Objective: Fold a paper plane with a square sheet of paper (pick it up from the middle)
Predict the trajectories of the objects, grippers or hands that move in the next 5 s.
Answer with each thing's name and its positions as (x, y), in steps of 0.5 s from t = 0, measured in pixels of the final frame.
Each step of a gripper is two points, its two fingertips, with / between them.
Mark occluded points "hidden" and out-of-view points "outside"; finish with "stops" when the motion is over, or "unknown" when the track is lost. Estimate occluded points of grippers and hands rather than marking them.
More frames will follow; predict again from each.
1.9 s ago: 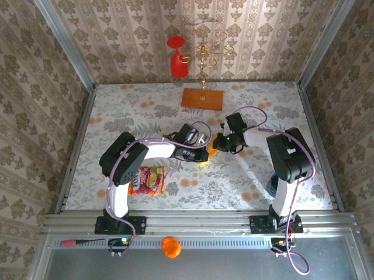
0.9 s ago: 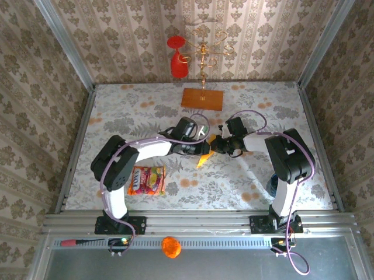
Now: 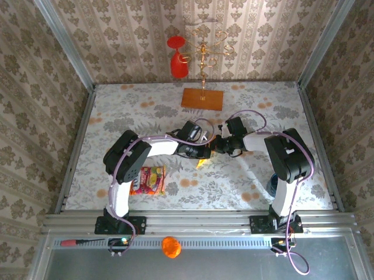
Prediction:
orange paper plane: (208, 149) (208, 149) (207, 149) (207, 149) (205, 150) (201, 153) (200, 154) (201, 154) (203, 153) stops
robot's left gripper: (210, 156)/(210, 156) (208, 157)/(208, 157) (203, 162)/(203, 162) (200, 166)/(200, 166) (193, 171)/(193, 171) (197, 161)/(197, 161) (198, 162)/(199, 162) stops
robot's right gripper: (211, 148)/(211, 148) (211, 148)/(211, 148) (210, 148)/(210, 148) (210, 148)/(210, 148) (210, 148)/(210, 148) (202, 153)/(202, 153) (203, 153)/(203, 153) (207, 150)/(207, 150) (211, 147)/(212, 147) (215, 147)/(215, 147) (216, 147)/(216, 147)

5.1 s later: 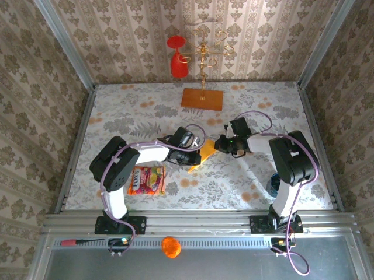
robot's right gripper: (217, 147)/(217, 147) (229, 139)/(229, 139) (229, 132)/(229, 132) (210, 153)/(210, 153) (207, 152)/(207, 152) (204, 153)/(204, 153) (203, 153)/(203, 153) (211, 147)/(211, 147) (220, 139)/(220, 139) (230, 126)/(230, 126) (207, 151)/(207, 151)

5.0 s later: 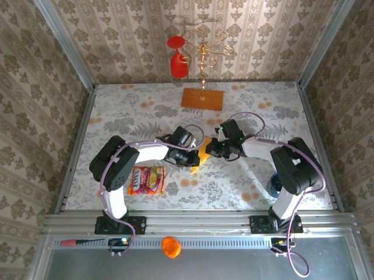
robot's left gripper: (199, 165)/(199, 165) (200, 165)/(200, 165) (196, 171)/(196, 171) (196, 171)/(196, 171) (196, 171)/(196, 171) (196, 170)/(196, 170) (197, 166)/(197, 166) (197, 167)/(197, 167) (195, 155)/(198, 155) (161, 145)/(173, 142) (140, 149)/(156, 144)
robot's right gripper: (207, 151)/(207, 151) (206, 156)/(206, 156) (205, 155)/(205, 155) (203, 158)/(203, 158) (200, 157)/(200, 157) (201, 160)/(202, 160) (201, 160)/(202, 160) (214, 148)/(215, 148) (226, 135)/(229, 136) (207, 142)/(219, 144) (198, 149)/(211, 149)

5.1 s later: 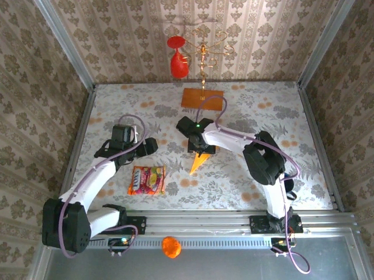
orange paper plane: (203, 154) (202, 154) (204, 156) (207, 157) (203, 154) (195, 148) (186, 142) (194, 149) stops
robot's left gripper: (139, 150)/(155, 145) (137, 151)/(153, 146) (137, 152)/(153, 147) (137, 152)/(153, 147) (137, 152)/(152, 147) (138, 151)/(154, 145) (156, 150)/(170, 144) (177, 149)/(189, 144) (180, 148)/(187, 146) (181, 149)/(184, 149) (183, 147)/(184, 147)
robot's right gripper: (196, 148)/(210, 148) (201, 149)/(213, 149) (204, 149)/(211, 149) (210, 150)/(215, 151) (214, 148)/(214, 148) (198, 129)/(198, 129) (194, 137)/(194, 137) (203, 146)/(203, 146) (203, 144)/(203, 144) (203, 146)/(205, 147) (198, 144)/(202, 146)

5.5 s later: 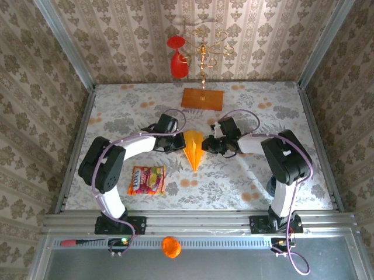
orange paper plane: (193, 148) (197, 144) (198, 144) (198, 145) (198, 146) (198, 148) (198, 148) (198, 148) (198, 148) (201, 147) (204, 146)
robot's left gripper: (184, 146)/(184, 146) (185, 142)/(186, 142) (185, 145)/(185, 145) (186, 147)/(186, 147) (187, 146)/(187, 146) (188, 145)/(189, 145) (189, 145)/(189, 145) (189, 145)/(189, 145) (189, 145)/(189, 145) (182, 145)/(188, 142) (151, 146)/(169, 139)
robot's right gripper: (202, 147)/(203, 147) (209, 145)/(210, 145) (211, 146)/(212, 147) (210, 145)/(216, 148) (201, 154)/(208, 155) (200, 154)/(207, 155) (195, 155)/(204, 156) (193, 156)/(202, 156) (197, 156)/(203, 156) (200, 155)/(204, 155) (204, 152)/(206, 152)

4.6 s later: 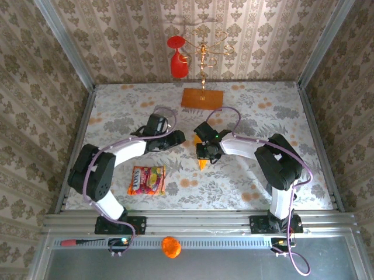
orange paper plane: (202, 147) (204, 144) (202, 132) (203, 130) (204, 127) stops
robot's left gripper: (175, 143)/(184, 139) (146, 147)/(164, 141) (140, 148)/(159, 141) (140, 148)/(158, 141) (141, 151)/(158, 143) (141, 151)/(159, 143) (141, 150)/(158, 143) (133, 139)/(152, 132) (99, 137)/(119, 128) (99, 137)/(120, 133) (106, 136)/(126, 133)
robot's right gripper: (202, 155)/(205, 155) (205, 152)/(207, 152) (204, 138)/(204, 138) (206, 134)/(207, 134) (205, 135)/(209, 135) (204, 135)/(210, 135) (204, 135)/(210, 135) (209, 119)/(220, 120) (264, 118)/(287, 126) (273, 138)/(294, 146) (264, 128)/(285, 133)

